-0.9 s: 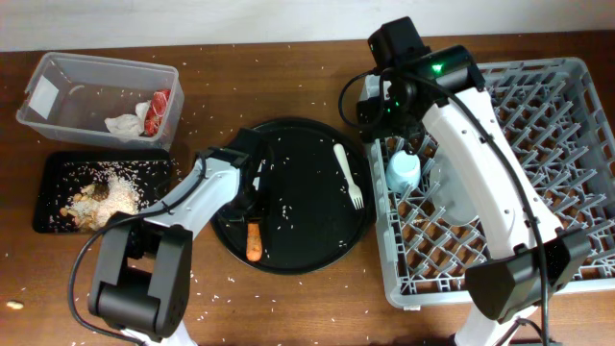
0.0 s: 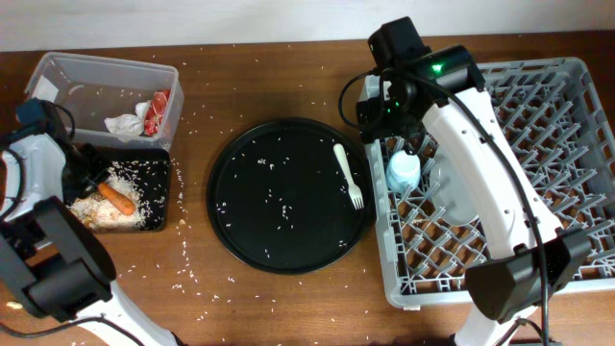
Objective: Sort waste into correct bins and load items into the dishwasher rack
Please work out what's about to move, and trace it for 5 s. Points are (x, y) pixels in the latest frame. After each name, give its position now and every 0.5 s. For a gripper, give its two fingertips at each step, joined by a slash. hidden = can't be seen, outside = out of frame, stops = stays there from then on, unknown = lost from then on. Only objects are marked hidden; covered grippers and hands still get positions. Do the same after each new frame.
orange carrot: (115, 198) (125, 192) (127, 190) hidden hidden hidden hidden hidden hidden hidden hidden
white plastic fork: (349, 177) (349, 177) (349, 177) (349, 177) (348, 180) (347, 183) (347, 185) (342, 145) hidden (428, 154) (428, 154)
round black tray: (290, 195) (290, 195) (290, 195) (290, 195) (290, 195) (289, 196) (286, 197) (286, 214) stops
robot's left gripper: (98, 190)/(106, 183) (123, 148)/(162, 132) (254, 133)/(291, 131) (212, 138)/(246, 127) (215, 138)/(249, 128) (207, 138)/(243, 129) (207, 138)/(242, 129) (206, 138)/(241, 129) (204, 135)/(240, 127) (182, 106)/(229, 97) (181, 106)/(229, 98)
robot's right gripper: (369, 131)/(415, 124) (363, 130)/(409, 124) (350, 121)/(392, 119) (332, 196)/(359, 190) (345, 200)/(356, 197) (339, 151)/(359, 146) (347, 197)/(356, 195) (348, 158)/(348, 158) (406, 116)/(448, 116) (475, 85)/(550, 89) (497, 81)/(567, 89)

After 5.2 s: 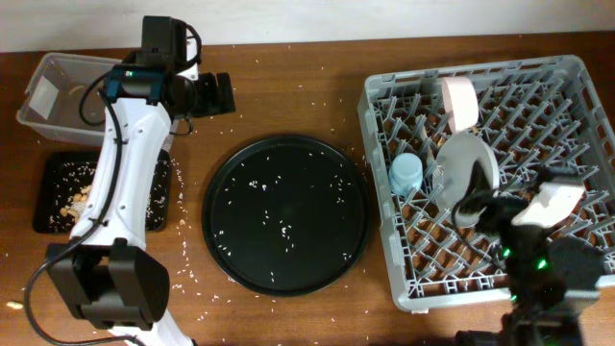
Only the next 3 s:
robot's left gripper: (181, 106)/(229, 98) (181, 105)/(229, 97) (181, 105)/(229, 97) (158, 107)/(213, 109) (140, 220)/(193, 215) stops
robot's right gripper: (476, 165)/(534, 170) (444, 207)/(494, 209) stops

